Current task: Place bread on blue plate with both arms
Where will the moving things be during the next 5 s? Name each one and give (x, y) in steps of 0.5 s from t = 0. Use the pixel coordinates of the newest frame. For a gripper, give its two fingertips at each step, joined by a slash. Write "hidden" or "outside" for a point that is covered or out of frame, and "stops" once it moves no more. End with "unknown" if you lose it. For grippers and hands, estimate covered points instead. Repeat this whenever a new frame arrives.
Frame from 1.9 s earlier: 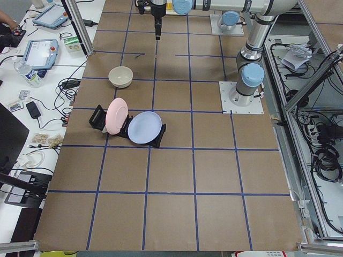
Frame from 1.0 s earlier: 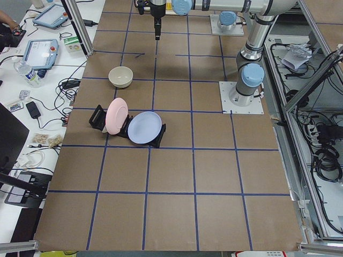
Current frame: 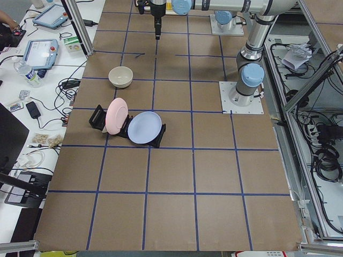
blue plate: (145, 127) (145, 127) (145, 127) (145, 127) (145, 127) (145, 127) (145, 127) (145, 127) (147, 123) (151, 117) (154, 110)
robot's left gripper: (158, 40)/(157, 29) (157, 41)/(157, 30) (157, 42)/(157, 32) (157, 43)/(156, 32) (153, 61)/(149, 49) (153, 99)/(146, 87) (152, 133)/(144, 120) (155, 146)/(148, 136) (153, 140)/(152, 140) (152, 138)/(152, 138) (158, 130)/(158, 130)
robot's right gripper: outside (171, 3)/outside (173, 5)/outside (174, 5)/outside (174, 6)/(173, 1) (174, 8)/(173, 2) (174, 9)/(173, 3) (174, 10)/(172, 4) (173, 10)/(172, 5) (173, 10)/(172, 7) (173, 8)/(172, 7)

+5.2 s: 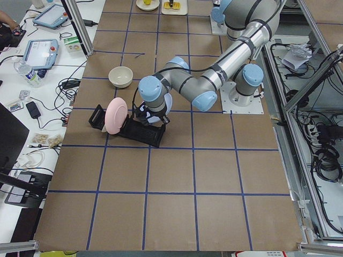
blue plate: (156, 107) (154, 75) (153, 44) (156, 43) (161, 51) stops
yellow ridged bread: (172, 5) hidden hidden hidden (162, 2) (162, 16) (162, 32) (162, 44) (162, 49) stops
robot's left gripper: (163, 117)/(163, 117) (158, 75)/(158, 75) (151, 50)/(151, 50) (155, 54)/(155, 54) (157, 59)/(157, 59) (154, 59)/(157, 52) (152, 51)/(156, 39) (156, 44)/(161, 34) stops
robot's right gripper: (172, 8)/(172, 7) (172, 5)/(172, 4) (170, 1)/(170, 0) outside (162, 6)/(162, 6) (160, 18)/(160, 17) (159, 36)/(159, 36) (162, 48)/(162, 47) (163, 52)/(164, 49) (158, 49)/(160, 43) (157, 26)/(158, 19)

